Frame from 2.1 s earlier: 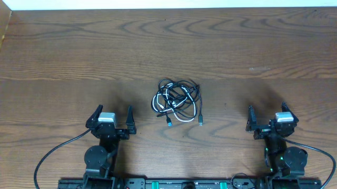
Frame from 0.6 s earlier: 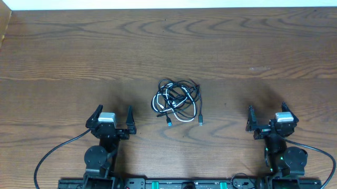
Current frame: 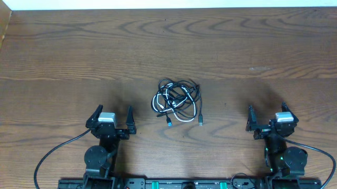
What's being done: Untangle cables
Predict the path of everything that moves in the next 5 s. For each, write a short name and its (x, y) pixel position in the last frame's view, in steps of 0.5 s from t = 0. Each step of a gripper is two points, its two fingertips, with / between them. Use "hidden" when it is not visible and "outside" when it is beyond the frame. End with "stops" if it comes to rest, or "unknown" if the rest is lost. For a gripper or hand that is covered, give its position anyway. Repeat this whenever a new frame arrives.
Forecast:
robot's left gripper: (102, 107)/(129, 109) (102, 107)/(130, 109) (102, 107)/(130, 109) (104, 112)/(131, 112) (103, 109)/(130, 109) (104, 115)/(132, 114) (108, 118)/(135, 116) (114, 111)/(140, 109) (128, 106)/(152, 101) (148, 106)/(169, 102) (155, 110)/(159, 109)

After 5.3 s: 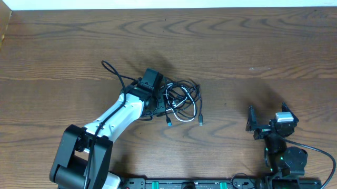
black cable: (179, 98) (174, 98) (175, 99) (175, 103) (173, 104) (172, 98) (175, 94) (178, 90) (175, 87) (171, 84) (172, 84)
white cable: (174, 102) (171, 102) (172, 104) (171, 106) (169, 105) (167, 98) (169, 93) (172, 89) (169, 87) (166, 85) (166, 85)
robot's left gripper: (156, 109)/(157, 109) (153, 100)/(158, 99) (151, 110)/(173, 105) (163, 110)/(164, 110) (160, 104)/(161, 104) (158, 102)/(159, 102) (160, 99)/(161, 99) (162, 92)/(163, 92) (162, 92)/(163, 92) (156, 89)/(157, 89) (157, 88)/(158, 88)

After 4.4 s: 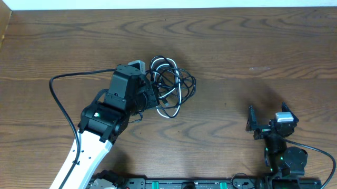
black cable: (171, 85) (172, 84) (180, 66) (189, 85) (213, 99) (206, 106) (206, 103) (204, 101) (204, 100) (193, 105) (186, 108)
white cable: (166, 86) (166, 85) (175, 65) (185, 84) (209, 97) (204, 103) (203, 101) (201, 99) (201, 98) (190, 103) (183, 106)
robot's left gripper: (156, 89)/(157, 89) (156, 89)/(157, 89) (164, 69)/(165, 69) (176, 91)/(177, 91) (199, 99)/(199, 99) (197, 103)/(198, 103) (194, 99)/(194, 99) (191, 97)/(192, 98) (191, 97)/(192, 97) (183, 101)/(184, 102) (176, 104)/(177, 105)

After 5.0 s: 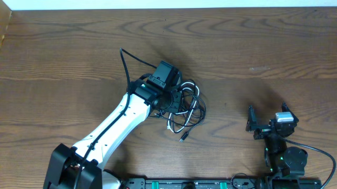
black cable: (186, 108) (183, 113) (183, 113) (185, 110) (187, 108) (189, 107) (191, 108) (194, 109) (195, 109) (199, 105) (205, 94)
white cable: (183, 106) (180, 111) (180, 112) (182, 109) (183, 106) (185, 105) (187, 106) (190, 108) (191, 107) (195, 103) (201, 93)
robot's left gripper: (176, 104)/(177, 105) (173, 110)/(174, 110) (173, 110)/(174, 110) (174, 107)/(175, 107) (176, 104)/(178, 104) (176, 104)/(178, 104) (176, 104)/(178, 104) (181, 105)/(182, 105) (183, 108)/(184, 108) (186, 100)/(187, 101) (194, 94)/(196, 95)
robot's right gripper: (250, 107)/(280, 104) (250, 107)/(280, 104) (250, 107)/(280, 104) (250, 107)/(280, 104) (250, 107)/(280, 104) (250, 107)/(280, 104) (250, 107)/(280, 104) (251, 106)/(280, 104) (248, 105)/(264, 107) (249, 105)/(260, 108) (249, 105)/(260, 108)

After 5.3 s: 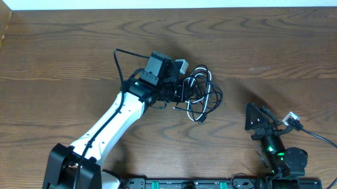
black cable: (201, 93) (197, 95) (192, 98) (187, 101) (182, 104) stops
white cable: (198, 92) (195, 93) (189, 98) (183, 103) (178, 107) stops
robot's left gripper: (191, 93)/(193, 93) (188, 94)/(190, 95) (178, 100)/(185, 101) (164, 104)/(186, 106) (142, 112)/(167, 108) (104, 121)/(127, 105) (102, 125)/(125, 109) (102, 125)/(125, 109) (102, 125)/(125, 109) (102, 125)/(125, 109) (101, 124)/(124, 106)

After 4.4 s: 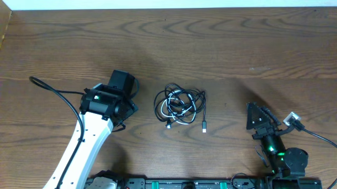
robot's right gripper: (250, 104)/(259, 108) (244, 107)/(255, 109) (236, 103)/(254, 110) (211, 106)/(227, 107) (203, 109)/(221, 113) (200, 113)/(218, 116) (200, 113)/(220, 116) (201, 114)/(220, 118) (194, 94)/(211, 95) (178, 102)/(194, 103) (178, 103)/(195, 104)

